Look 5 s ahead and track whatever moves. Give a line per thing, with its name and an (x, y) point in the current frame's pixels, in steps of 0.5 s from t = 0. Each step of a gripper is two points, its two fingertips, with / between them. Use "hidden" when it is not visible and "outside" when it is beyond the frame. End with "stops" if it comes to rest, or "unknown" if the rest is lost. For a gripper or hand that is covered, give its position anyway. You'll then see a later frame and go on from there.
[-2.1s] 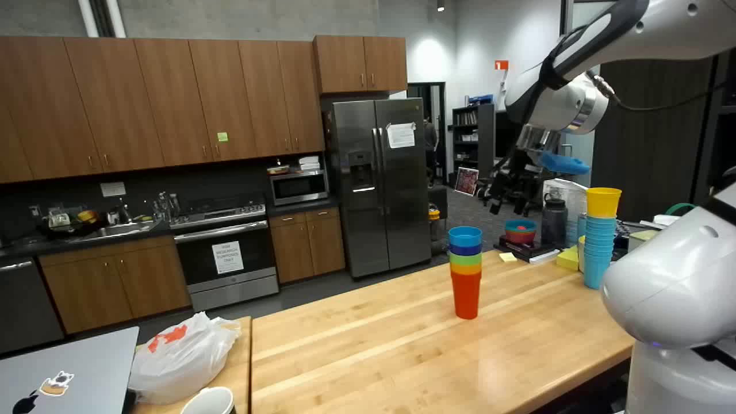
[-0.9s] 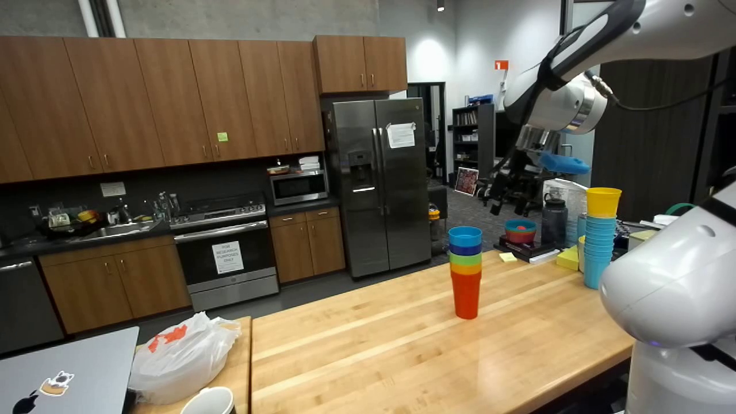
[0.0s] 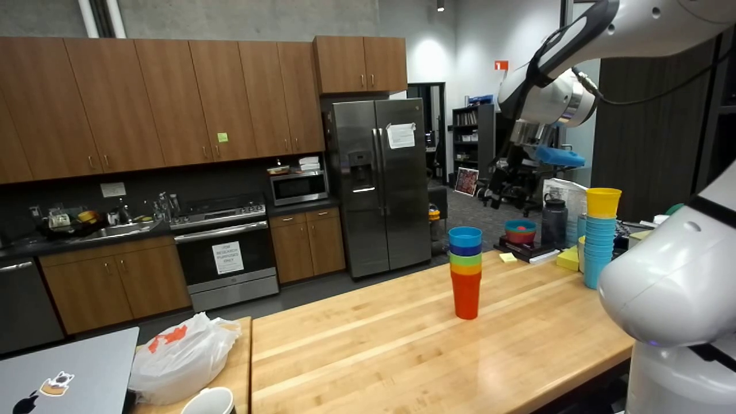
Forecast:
gripper: (517, 209)/(495, 210) (512, 207)/(491, 208) (505, 205)/(484, 206) (500, 207)/(479, 209) (497, 211)/(476, 213) (496, 214)/(476, 216) (496, 218)/(476, 220) (496, 221)/(476, 223) (497, 224)/(476, 226) stops

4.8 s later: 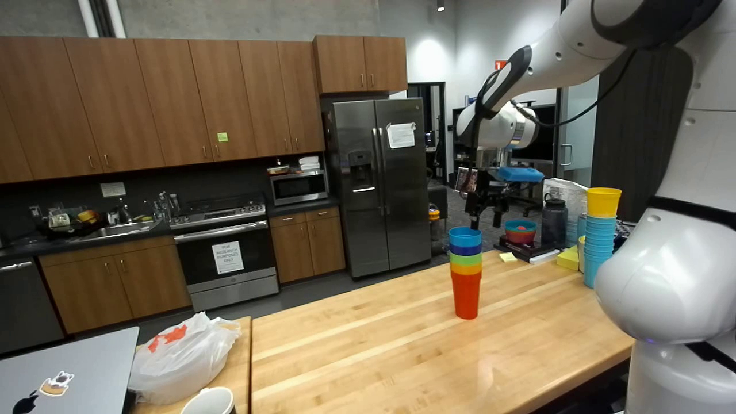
light blue plastic cup: (466, 253) (466, 253) (466, 253) (466, 253) (466, 253) (466, 253) (466, 253) (467, 250) (466, 238) (466, 227) (467, 214)
gripper: (496, 229)/(475, 231) (494, 229)/(474, 232) (493, 229)/(473, 232) (491, 232)/(471, 234) (490, 233)/(470, 235) (488, 236)/(470, 238) (482, 238)/(476, 239) (479, 237)/(478, 237) (478, 230)/(477, 230) (478, 215)/(477, 215) (481, 201)/(480, 201)

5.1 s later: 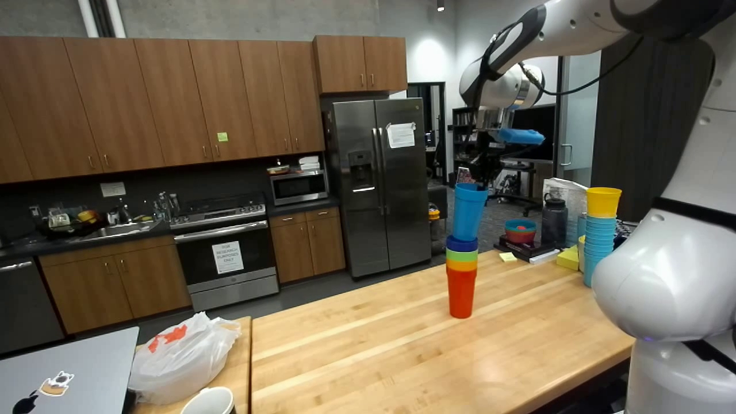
light blue plastic cup: (468, 210) (472, 195) (480, 200) (485, 202) (492, 204) (502, 209) (518, 215) (542, 220) (550, 223) (552, 229) (550, 231)
gripper: (482, 196)/(481, 196) (486, 179)/(485, 179) (494, 185)/(493, 185) (498, 191)/(496, 191) (509, 190)/(508, 190) (510, 199)/(509, 199) (537, 204)/(536, 204) (560, 205)/(558, 205) (567, 206)/(566, 206) (567, 211)/(566, 211) (565, 214)/(563, 214)

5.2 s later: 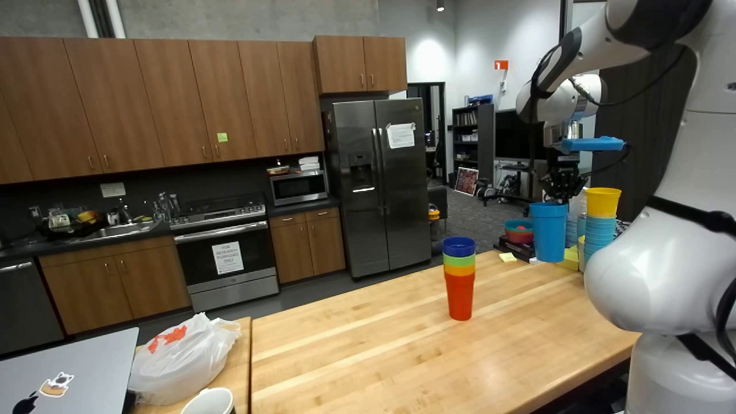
light blue plastic cup: (549, 231) (545, 233) (539, 240) (533, 248) (526, 256) (521, 265) (517, 273) (514, 278) stops
gripper: (564, 213)/(563, 213) (560, 215)/(559, 215) (553, 224)/(552, 224) (548, 231)/(546, 232) (540, 240)/(539, 240) (534, 247)/(532, 247) (530, 256)/(529, 256) (527, 264)/(526, 264) (527, 265)/(525, 265) (534, 259)/(520, 260) (546, 222)/(519, 223)

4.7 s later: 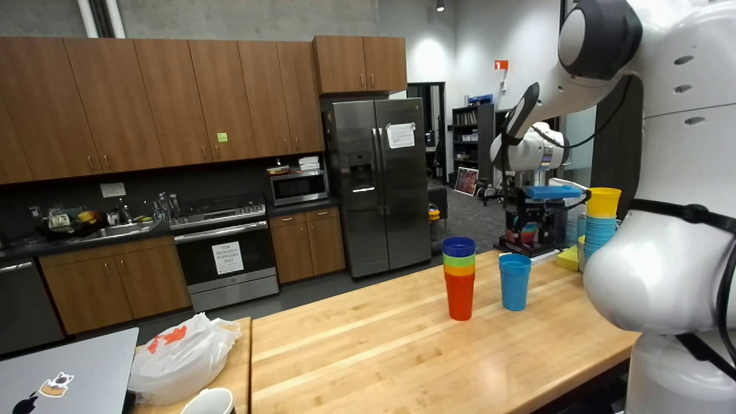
gripper: (540, 244)/(519, 246) (545, 208)/(517, 210) (527, 197)/(501, 199) (509, 194)/(484, 195) (495, 199)/(472, 201) (487, 202)/(464, 205) (482, 209)/(460, 212) (480, 218)/(458, 221) (483, 226)/(460, 229) (485, 231)/(462, 234) (488, 236)/(465, 239)

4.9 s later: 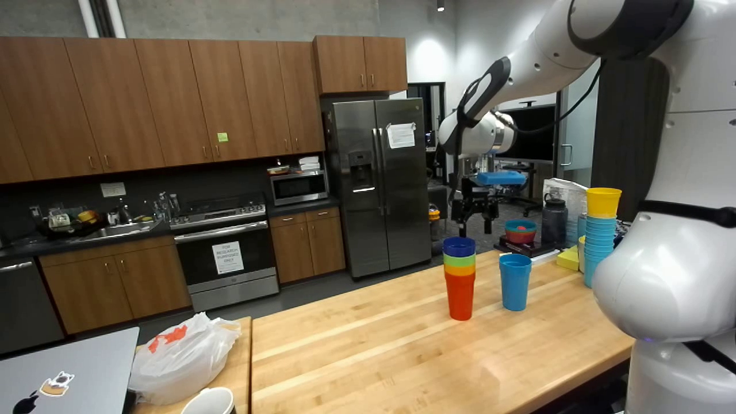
gripper: (487, 235)/(464, 238) (488, 238)/(465, 241) (487, 240)/(463, 241) (490, 240)/(465, 240) (501, 238)/(477, 241) (496, 238)/(484, 240) (494, 230)/(474, 233) (487, 230)/(464, 233) (483, 235)/(465, 237) stops

